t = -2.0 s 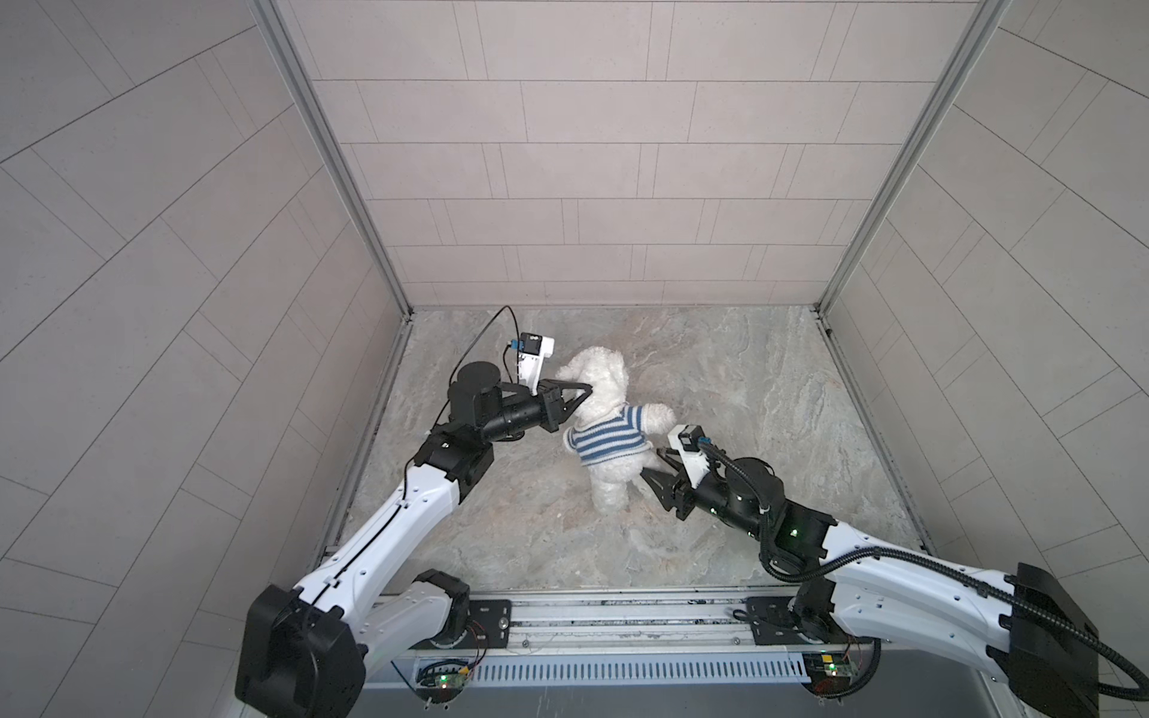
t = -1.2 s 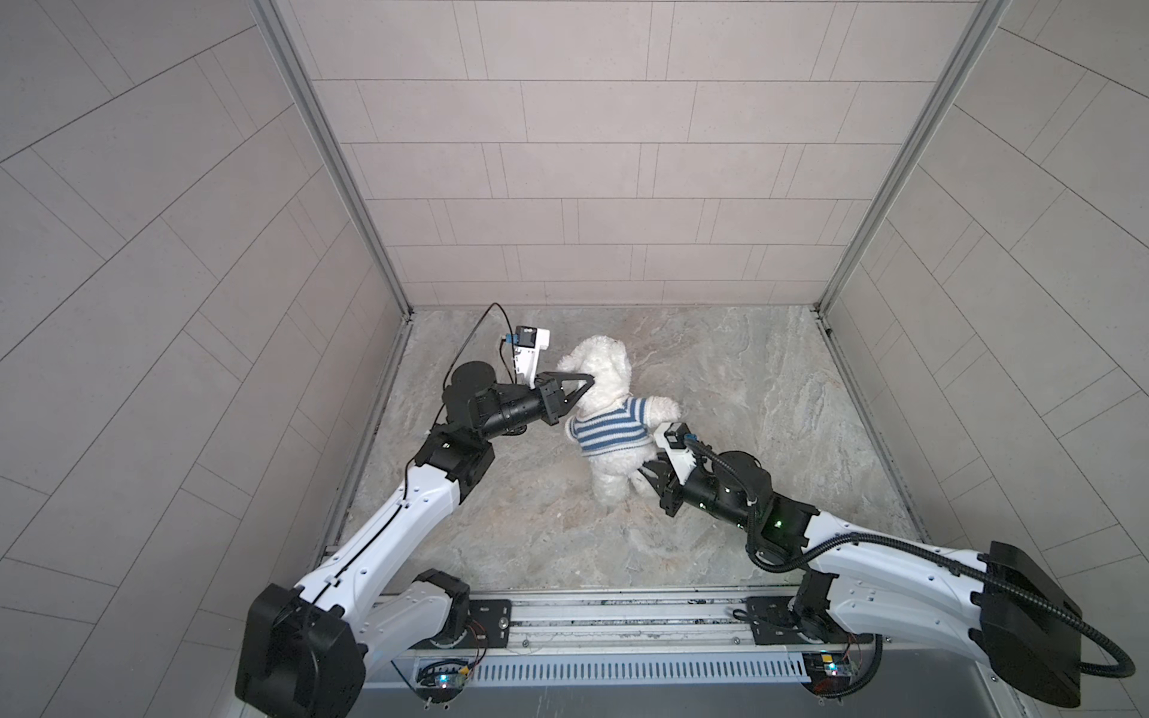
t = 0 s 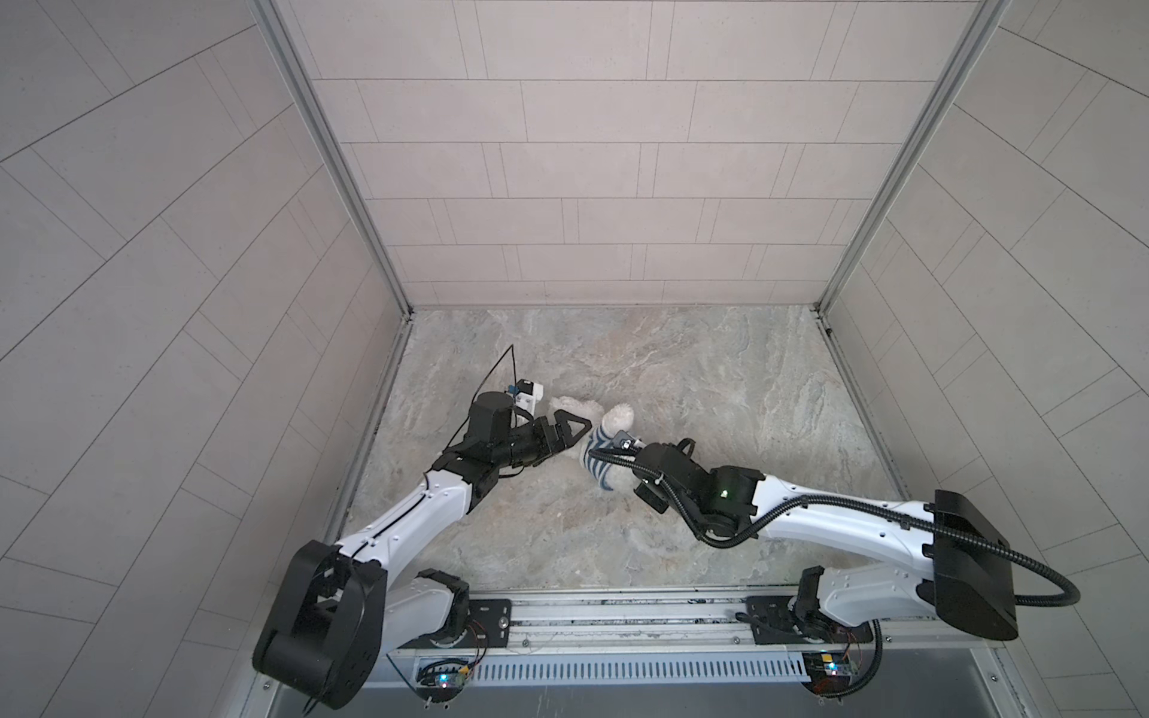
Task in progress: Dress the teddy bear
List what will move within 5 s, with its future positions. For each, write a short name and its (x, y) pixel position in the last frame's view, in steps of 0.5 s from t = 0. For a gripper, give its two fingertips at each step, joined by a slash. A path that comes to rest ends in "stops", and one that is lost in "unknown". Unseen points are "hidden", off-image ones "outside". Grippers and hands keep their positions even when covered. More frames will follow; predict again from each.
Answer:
white teddy bear: (609, 452) (621, 442) (598, 467) (590, 482) (587, 489) (582, 494) (579, 497) (578, 497) (577, 493) (572, 492) (568, 491)
blue and white striped sweater: (607, 454) (621, 443) (598, 468) (592, 482) (587, 490) (580, 495) (576, 497) (574, 497) (574, 493) stops
left gripper: (591, 422)/(587, 429) (598, 404)/(594, 411) (587, 416)/(583, 425) (578, 431)/(573, 440) (576, 440)/(570, 449) (568, 447)/(562, 456) (564, 450)/(557, 459) (566, 449)/(558, 458) (573, 436)/(567, 446) (558, 424)/(554, 437) (550, 432)/(545, 445)
right gripper: (621, 467)/(630, 447) (632, 461)/(643, 443) (591, 490)/(610, 477) (585, 501)/(605, 488) (585, 505)/(603, 485) (582, 509)/(596, 489) (579, 512)/(592, 492) stops

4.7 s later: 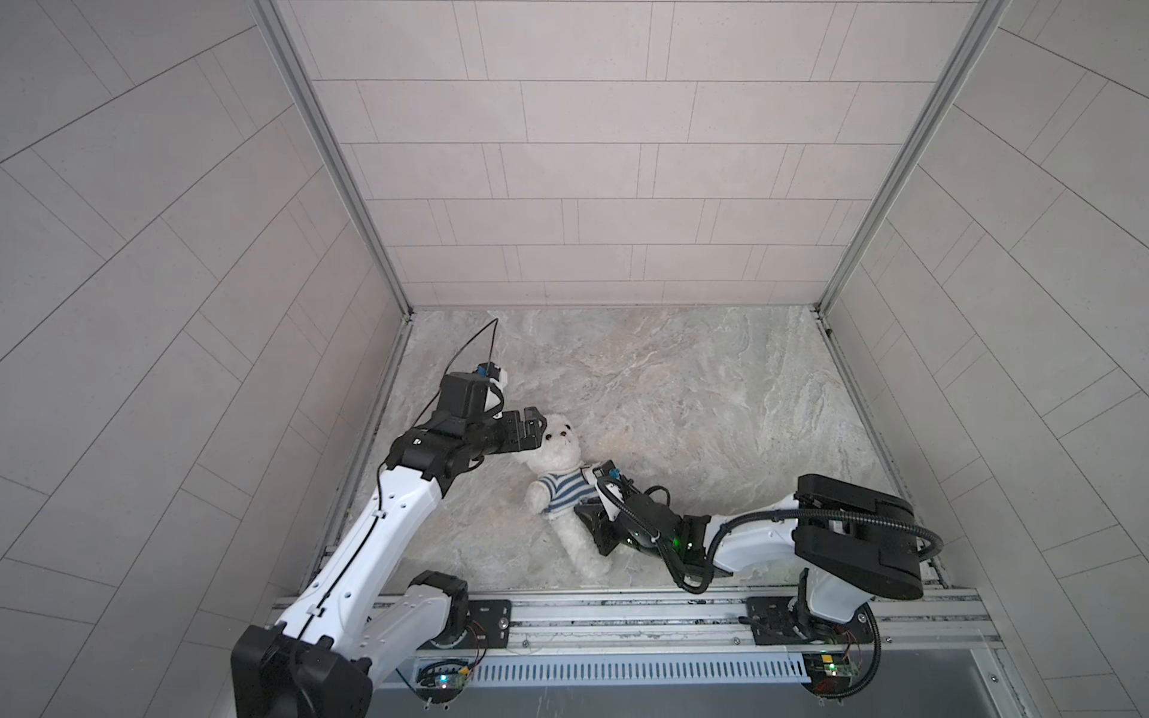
white teddy bear: (569, 492) (567, 491) (564, 490) (564, 490) (568, 476) (575, 448) (581, 442) stops
blue and white striped sweater: (569, 490) (567, 491) (564, 492) (564, 492) (569, 475) (578, 449) stops
left gripper: (546, 420)/(542, 434) (553, 440)/(547, 452) (561, 459)/(552, 470) (561, 473)/(552, 484) (560, 464)/(554, 474) (566, 441)/(562, 449) (572, 438)/(568, 443) stops
right gripper: (574, 508)/(591, 492) (571, 509)/(587, 492) (568, 510)/(584, 492) (567, 510)/(583, 492) (585, 504)/(602, 488) (612, 477)/(627, 471) (615, 466)/(628, 461) (614, 465)/(628, 461) (619, 470)/(633, 466) (596, 467)/(611, 462) (573, 466)/(588, 461)

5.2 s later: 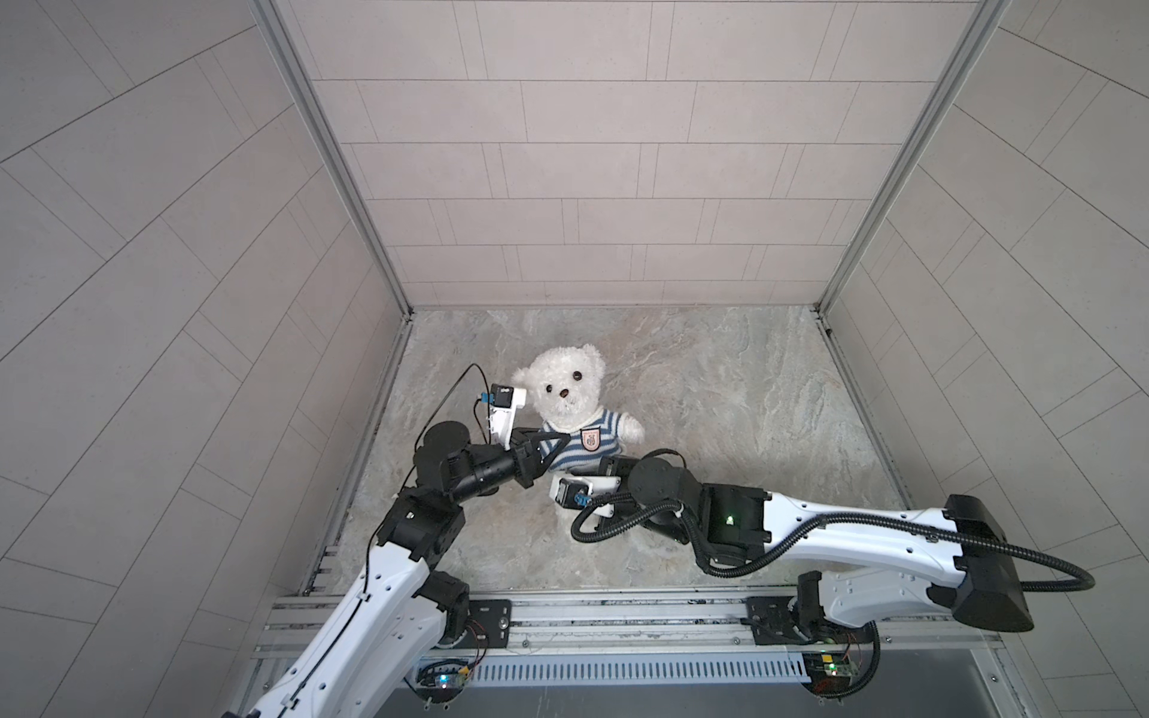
white teddy bear: (580, 440) (603, 472) (607, 483) (605, 483) (606, 483) (611, 482) (612, 476) (602, 459) (592, 442) (589, 434) (595, 430)
blue and white striped sweater: (582, 442) (605, 471) (607, 480) (603, 479) (604, 480) (610, 481) (612, 476) (599, 460) (585, 444) (582, 434) (588, 432)
left gripper: (571, 434)/(567, 440) (595, 463)/(590, 471) (587, 460)/(580, 474) (572, 437)/(559, 453) (572, 427)/(559, 442) (586, 423)/(578, 433) (593, 412)/(589, 418) (596, 397)/(594, 403) (596, 386)/(594, 391) (597, 378)/(595, 383) (601, 373)/(599, 379)
right gripper: (567, 468)/(583, 463) (606, 491)/(620, 477) (604, 498)/(615, 480) (598, 499)/(607, 481) (600, 501)/(610, 484) (605, 503)/(617, 487) (615, 504)/(629, 488) (619, 493)/(631, 478) (597, 486)/(608, 474) (593, 481)/(604, 470) (596, 474)/(607, 464)

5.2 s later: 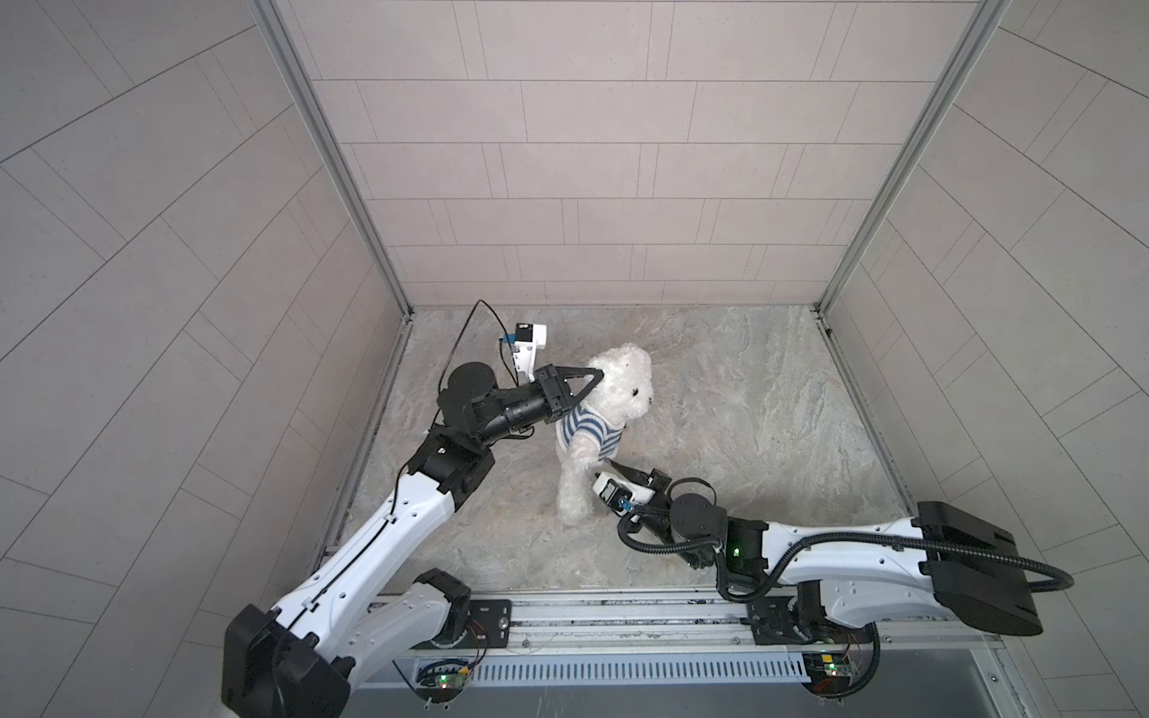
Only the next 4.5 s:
white teddy bear: (598, 429) (598, 429) (599, 431) (598, 435) (594, 440) (576, 442) (558, 444) (541, 444) stops
blue and white striped sweater: (591, 431) (589, 431) (590, 433) (589, 439) (585, 443) (568, 442) (551, 441) (536, 439) stops
left gripper: (603, 372)/(601, 377) (607, 372)/(603, 379) (607, 374)/(603, 381) (607, 377)/(603, 385) (604, 381)/(600, 389) (585, 388)/(576, 395) (566, 395)/(552, 400) (544, 401)/(520, 409) (508, 406)/(442, 425) (497, 393)/(431, 411)
right gripper: (598, 470)/(609, 461) (595, 470)/(604, 459) (595, 468)/(606, 457) (589, 478)/(598, 467) (593, 480)/(604, 469) (641, 457)/(663, 449) (688, 434)/(722, 429) (733, 415)/(780, 412) (760, 415)/(819, 417) (754, 416)/(810, 418)

